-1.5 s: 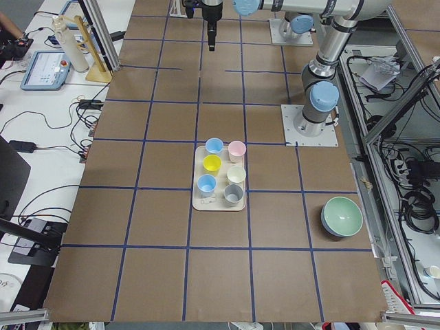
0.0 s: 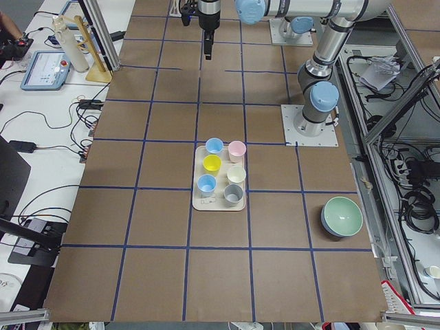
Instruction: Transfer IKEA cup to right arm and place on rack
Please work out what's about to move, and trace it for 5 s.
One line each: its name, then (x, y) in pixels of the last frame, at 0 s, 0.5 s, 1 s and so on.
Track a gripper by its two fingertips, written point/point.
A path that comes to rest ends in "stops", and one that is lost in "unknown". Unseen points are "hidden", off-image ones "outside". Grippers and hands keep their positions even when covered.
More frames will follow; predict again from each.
robot's left gripper: (209, 59)/(210, 44) (202, 91)/(208, 74) (195, 137)/(206, 119) (204, 168)/(216, 150) (206, 176)/(219, 160) (202, 177)/(215, 161) (198, 174)/(212, 159) (198, 177)/(211, 161) (200, 177)/(211, 164) (203, 176)/(210, 167) (205, 173)/(208, 171)

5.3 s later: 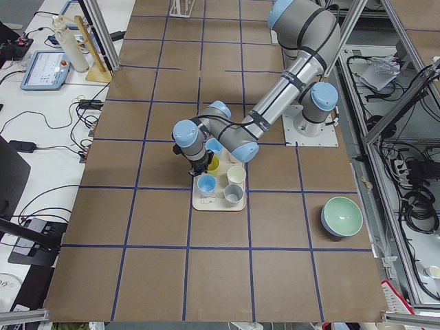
yellow cup: (211, 164) (214, 142) (216, 120) hidden hidden hidden hidden hidden hidden hidden hidden
robot's left gripper: (206, 172)/(206, 171) (205, 163)/(206, 163) (210, 133)/(211, 132) (210, 79)/(211, 78) (203, 28)/(203, 27) outside outside stops

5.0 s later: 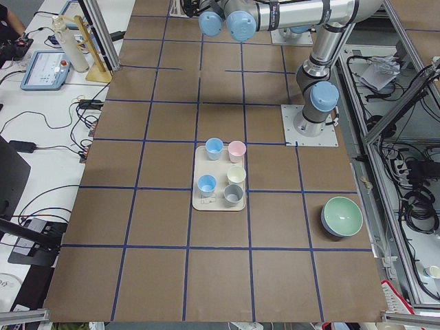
robot's left gripper: outside outside outside outside outside (215, 12)/outside (212, 44)/(209, 24) (205, 63)/(205, 49) (202, 60)/(202, 47) (200, 54)/(200, 40) (201, 53)/(201, 39)

